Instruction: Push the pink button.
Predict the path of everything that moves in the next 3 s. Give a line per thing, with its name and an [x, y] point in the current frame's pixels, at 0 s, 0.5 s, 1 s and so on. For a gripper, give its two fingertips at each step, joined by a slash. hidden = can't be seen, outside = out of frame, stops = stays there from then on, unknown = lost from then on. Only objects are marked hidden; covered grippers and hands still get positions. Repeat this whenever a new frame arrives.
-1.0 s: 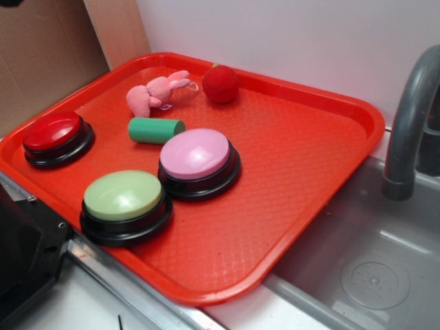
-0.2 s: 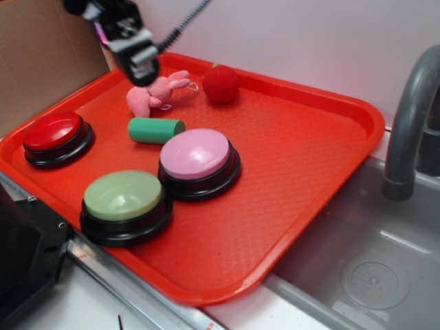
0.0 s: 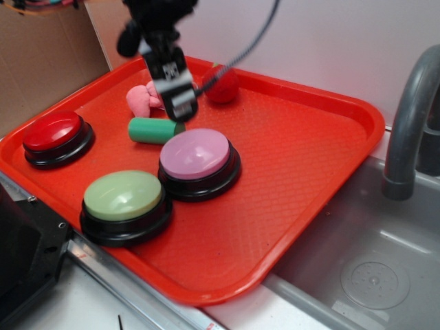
robot's right gripper: [168, 80]/[187, 109] [192, 122]/[202, 154] [195, 137]/[204, 172] [199, 135]/[208, 172] [197, 113]/[211, 149] [187, 91]/[203, 123] [177, 73]/[194, 105]

